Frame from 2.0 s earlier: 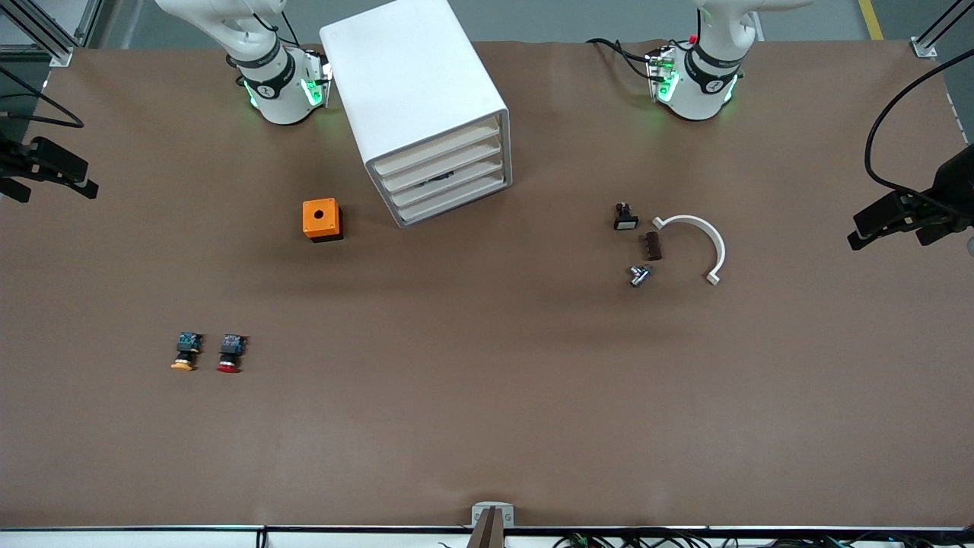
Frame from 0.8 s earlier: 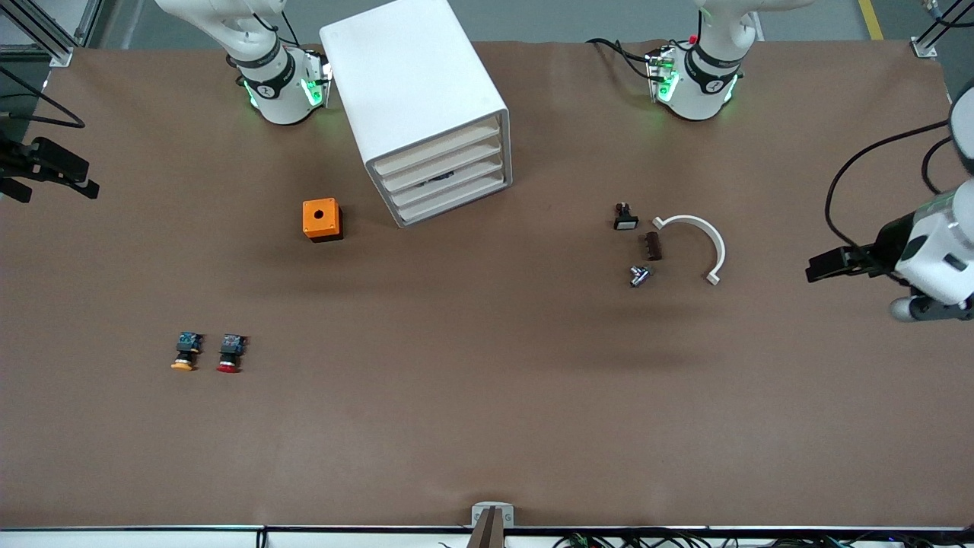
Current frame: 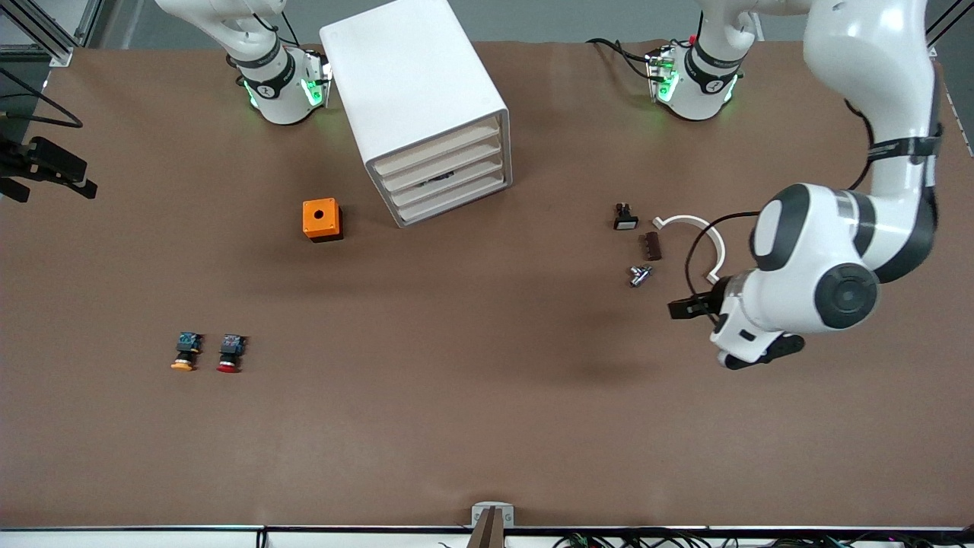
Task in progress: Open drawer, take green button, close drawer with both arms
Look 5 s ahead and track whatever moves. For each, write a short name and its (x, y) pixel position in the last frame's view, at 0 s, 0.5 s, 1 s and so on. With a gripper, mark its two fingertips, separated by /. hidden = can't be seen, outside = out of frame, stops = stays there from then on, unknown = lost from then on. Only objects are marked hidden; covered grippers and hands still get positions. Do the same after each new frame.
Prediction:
white drawer: (435, 155) (435, 155) (435, 155) (435, 155) (435, 155) (435, 155) (435, 155) (435, 155) (436, 157) (443, 171) (454, 198)
green push button: (440, 180) (440, 180) (440, 180) (440, 180) (440, 180) (440, 180) (440, 180) (440, 180) (441, 181) (448, 196) (460, 227)
robot's left gripper: (679, 306)/(724, 294) (579, 295)/(610, 264) (527, 282)/(539, 242) (508, 249)/(511, 215) (485, 216)/(485, 199) (474, 198)/(473, 184) (467, 175)/(467, 163) (468, 156)/(468, 150) (469, 157)/(469, 155) (479, 177)/(479, 175) (496, 215)/(496, 212)
robot's right gripper: (30, 196)/(93, 193) (34, 199)/(96, 196) (34, 199)/(96, 195) (34, 199)/(96, 195) (34, 199)/(96, 195) (34, 199)/(96, 196) (33, 199)/(95, 196) (23, 205)/(87, 203) (54, 239)/(114, 237) (63, 244)/(122, 242) (109, 235)/(160, 243)

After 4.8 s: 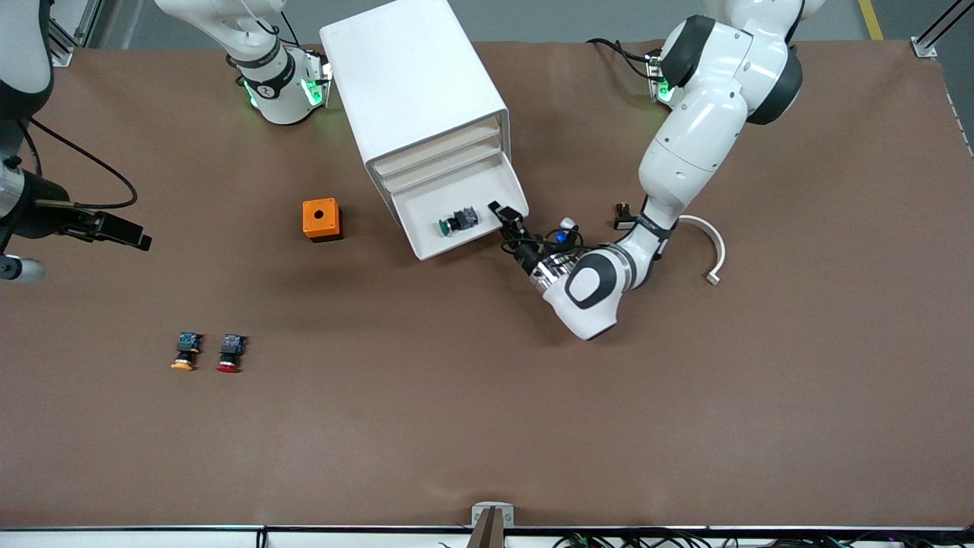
robot's left gripper: (490, 203)/(490, 201) (502, 228)/(501, 222) (505, 263)/(510, 236) (528, 297)/(545, 260) (548, 328)/(569, 292) (563, 342)/(590, 307) (565, 348)/(593, 314) stops
robot's right gripper: (95, 237)/(146, 244) (122, 234)/(173, 243) (190, 223)/(238, 242) (268, 220)/(309, 248) (355, 226)/(388, 258) (408, 223)/(436, 257) (442, 218)/(467, 251) (452, 220)/(475, 252) (454, 223)/(474, 252) (458, 224)/(475, 250) (465, 228)/(474, 243)

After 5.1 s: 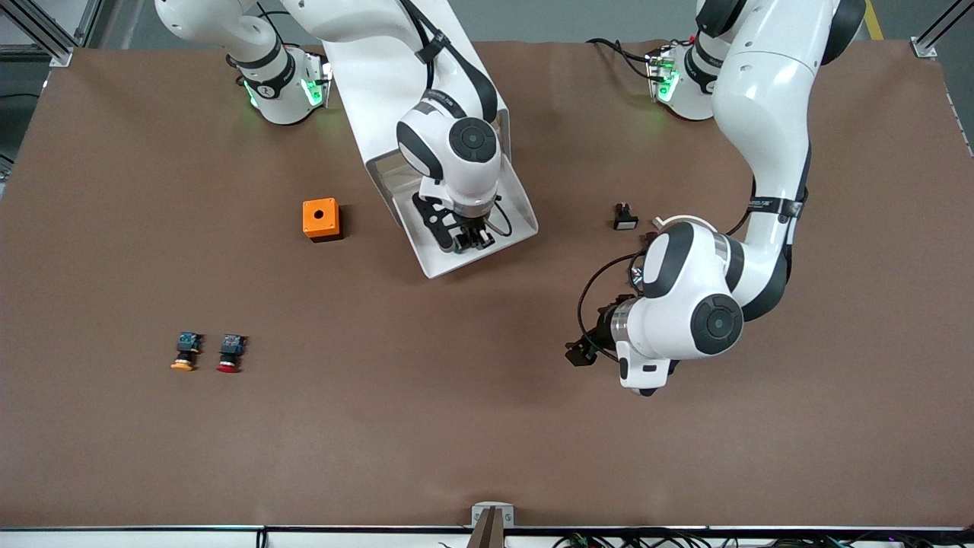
white drawer: (461, 210) (461, 210) (461, 210) (461, 210) (461, 210) (461, 210) (461, 210) (458, 206) (447, 181) (435, 157) (435, 155)
green push button: (467, 239) (455, 246) (400, 289) (336, 324) (293, 344) (283, 348) stops
robot's left gripper: (569, 347)/(599, 314) (569, 346)/(599, 313) (568, 342)/(599, 312) (540, 321)/(573, 293) (513, 310)/(547, 284) (495, 308)/(529, 284) (477, 293)/(511, 271) (460, 272)/(494, 252) (443, 247)/(478, 229) (429, 221)/(465, 206) (421, 208)/(454, 190)
robot's right gripper: (464, 228)/(474, 243) (450, 238)/(461, 253) (402, 274)/(417, 286) (330, 311)/(349, 319) (287, 332)/(307, 335) (273, 342)/(292, 343) (271, 344)/(289, 345) (269, 344)/(287, 346) (257, 345)/(294, 348) (230, 335)/(275, 337) (163, 311)/(213, 311)

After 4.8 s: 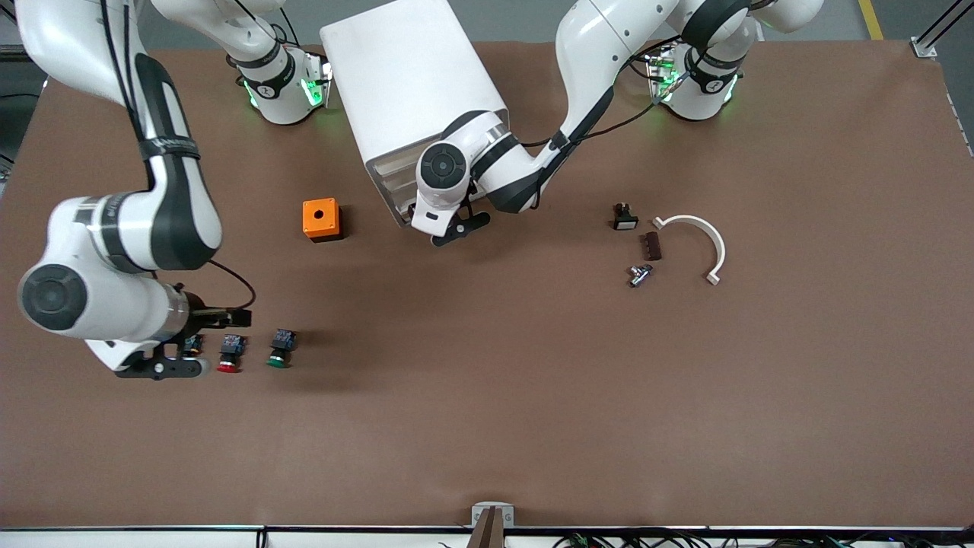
robot's left gripper: (424, 213)/(459, 196) (421, 210)/(454, 190) (435, 245)/(470, 224) (511, 265)/(553, 242) (626, 262)/(675, 243) (723, 268)/(774, 253) (780, 264)/(834, 256) (800, 270)/(853, 263) (807, 255)/(861, 248) (815, 243)/(871, 237) (819, 245)/(875, 238)
robot's right gripper: (196, 322)/(244, 321) (123, 298)/(176, 299) (61, 263)/(119, 265) (33, 256)/(92, 259) (19, 250)/(80, 252) (2, 202)/(66, 204) (20, 189)/(83, 189) stops

